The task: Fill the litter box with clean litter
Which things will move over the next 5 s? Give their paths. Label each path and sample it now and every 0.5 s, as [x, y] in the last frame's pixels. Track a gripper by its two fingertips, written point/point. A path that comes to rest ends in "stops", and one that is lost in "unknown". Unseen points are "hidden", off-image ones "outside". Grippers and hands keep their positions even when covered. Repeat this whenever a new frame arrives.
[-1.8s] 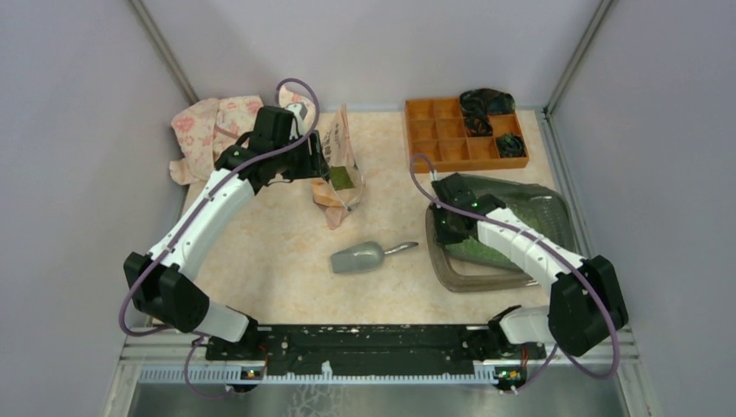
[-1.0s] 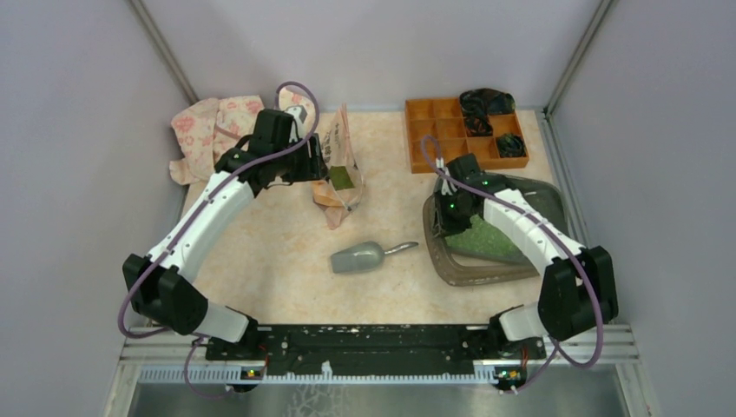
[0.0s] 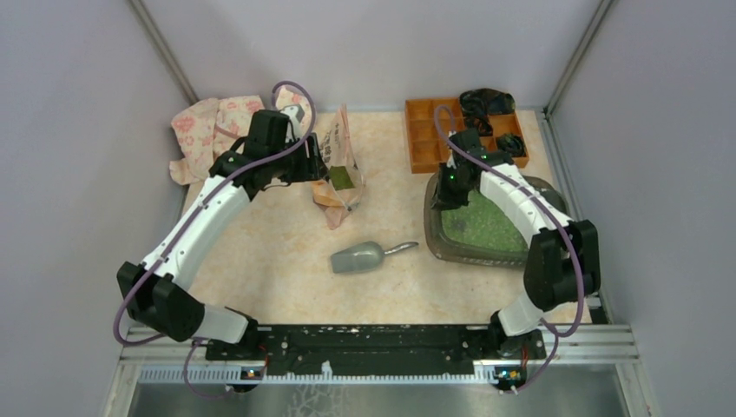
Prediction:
robot's left gripper: [308, 173]/[327, 171] [309, 173]/[328, 171] [311, 173]/[329, 171] [312, 175]/[330, 173] [313, 176]/[331, 175] [313, 176]/[331, 175] [310, 173]/[329, 171] [302, 167]/[322, 164] [291, 165]/[312, 161] stops
robot's right gripper: [434, 207]/[437, 208] [440, 202]/[444, 203] [446, 196]/[450, 197] [448, 192]/[451, 193] [446, 203]/[449, 204] [446, 203]/[449, 204] [437, 178]/[460, 186] [387, 215]/[405, 199] [394, 244]/[404, 222] [389, 262]/[395, 240] [390, 260]/[394, 248]

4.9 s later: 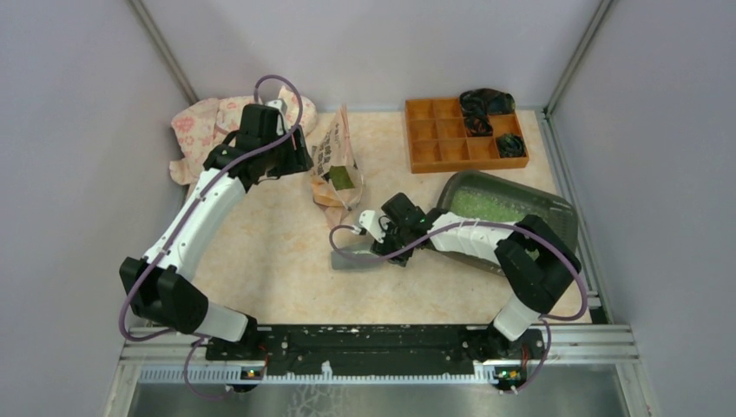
grey metal scoop: [370, 256] [372, 250] [380, 248] [399, 256] [434, 274] [442, 283] [443, 283] [443, 283] [438, 285] [412, 277] [369, 258]
robot's left gripper: [291, 167]/[311, 163] [291, 167]/[312, 163] [291, 168]/[312, 164] [290, 168]/[311, 165] [291, 171]/[311, 167] [293, 176]/[317, 172] [292, 176]/[318, 172] [291, 176]/[318, 172] [289, 174]/[316, 170] [282, 173]/[309, 168] [279, 178]/[307, 174]
robot's right gripper: [391, 261]/[394, 247] [389, 263]/[391, 258] [384, 245]/[387, 241] [383, 240]/[386, 236] [378, 197]/[379, 197] [404, 258]/[414, 250] [408, 286]/[416, 279] [424, 297]/[432, 291] [429, 296]/[430, 296] [382, 267]/[383, 267] [343, 250]/[349, 246]

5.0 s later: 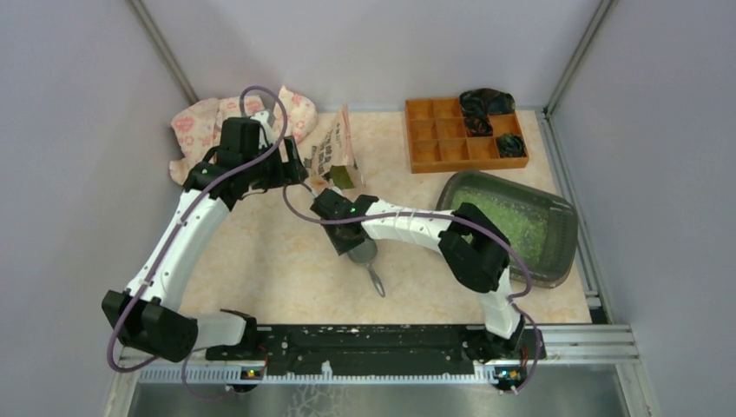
grey metal scoop: [366, 257] [361, 255] [361, 257] [361, 257] [362, 254] [366, 245] [368, 230] [369, 205] [366, 188] [361, 192] [359, 191]
robot's left gripper: [279, 178]/[306, 174] [282, 181]/[309, 177] [284, 181]/[310, 178] [284, 182]/[310, 178] [284, 182]/[310, 178] [283, 182]/[310, 178] [284, 176]/[311, 172] [287, 169]/[313, 166] [289, 169]/[315, 165] [288, 162]/[314, 158] [288, 163]/[314, 158]
robot's right gripper: [342, 250]/[349, 246] [362, 253]/[382, 244] [359, 270]/[377, 268] [353, 268]/[370, 267] [355, 271]/[368, 270] [370, 274]/[374, 274] [374, 227]/[379, 224] [380, 219]/[384, 216] [373, 196]/[378, 194] [373, 208]/[377, 205] [370, 199]/[374, 197]

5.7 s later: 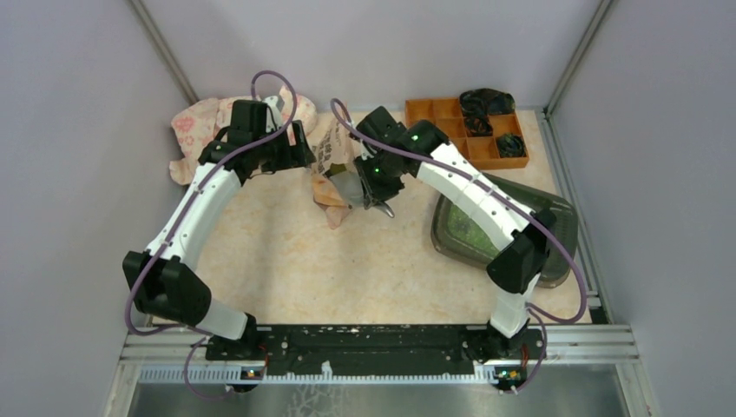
grey metal scoop: [358, 192] [362, 184] [359, 186] [360, 190] [355, 187] [352, 186] [348, 188] [344, 190] [342, 185] [347, 178] [361, 172]
peach printed litter bag: [338, 169] [338, 169] [338, 169] [338, 170] [337, 171] [336, 172] [334, 172] [331, 173] [330, 170] [336, 164] [350, 158]
robot's left gripper: [288, 163]/[314, 159] [288, 162]/[314, 157] [288, 161]/[314, 156] [288, 161]/[314, 156] [293, 161]/[318, 155] [293, 136]/[317, 128] [303, 147]/[324, 140] [305, 155]/[325, 149] stops
robot's right gripper: [369, 205]/[373, 204] [376, 198]/[380, 197] [369, 196]/[373, 194] [369, 200]/[373, 199] [356, 196]/[360, 195] [360, 202]/[364, 201] [353, 207]/[357, 207] [346, 204]/[350, 205] [341, 195]/[345, 196] [356, 185]/[360, 185] [370, 175]/[374, 174]

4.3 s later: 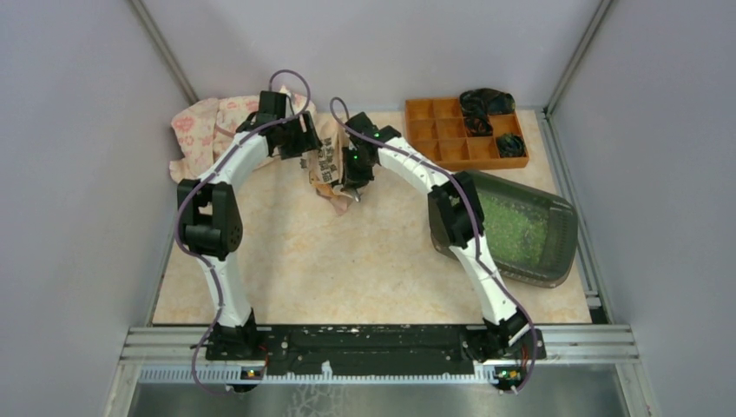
grey metal scoop: [342, 181] [355, 174] [369, 169] [393, 176] [417, 183] [441, 190] [455, 199] [468, 208] [482, 217] stops
peach printed litter bag: [330, 167] [344, 161] [358, 154] [362, 153] [366, 151] stops
robot's right gripper: [347, 189]/[350, 190] [369, 179]/[373, 178] [371, 172]/[375, 171] [385, 180]/[389, 179] [407, 188]/[411, 187] [441, 201]/[446, 200] [474, 226]/[479, 226] [480, 233]/[485, 235] [478, 221]/[482, 223] stops

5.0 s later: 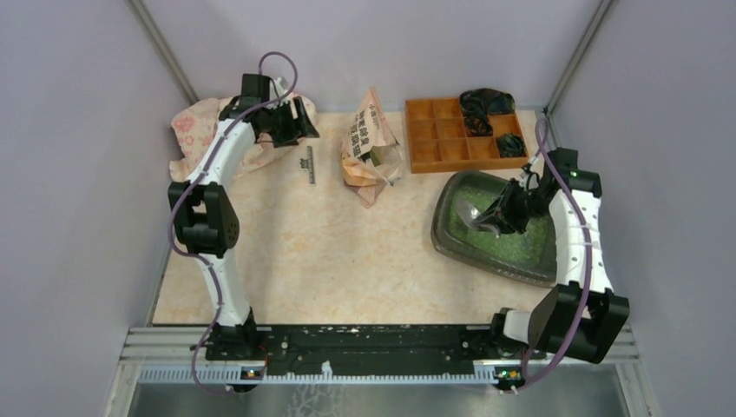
grey metal scoop: [480, 217] [480, 212] [429, 163] [414, 174] [394, 169] [378, 167] [374, 195] [369, 201] [369, 197] [368, 192] [367, 188]
peach printed litter bag: [370, 150] [370, 150] [370, 150] [370, 150] [369, 152] [366, 155] [361, 164] [358, 171] stops
robot's left gripper: [298, 143]/[317, 135] [309, 128]/[326, 119] [320, 135]/[337, 126] [318, 129]/[335, 121] [320, 127]/[337, 121] [328, 125]/[344, 120] [343, 142]/[359, 138] [338, 140]/[354, 138] [340, 143]/[356, 141] [343, 146]/[359, 144] [345, 148]/[360, 147]
robot's right gripper: [476, 224]/[479, 227] [478, 221]/[481, 224] [435, 175]/[439, 175] [428, 183]/[432, 182] [400, 180]/[404, 179] [375, 164]/[379, 164] [377, 204]/[381, 203] [375, 215]/[378, 214] [374, 205]/[378, 205] [371, 197]/[375, 197] [370, 192]/[374, 192]

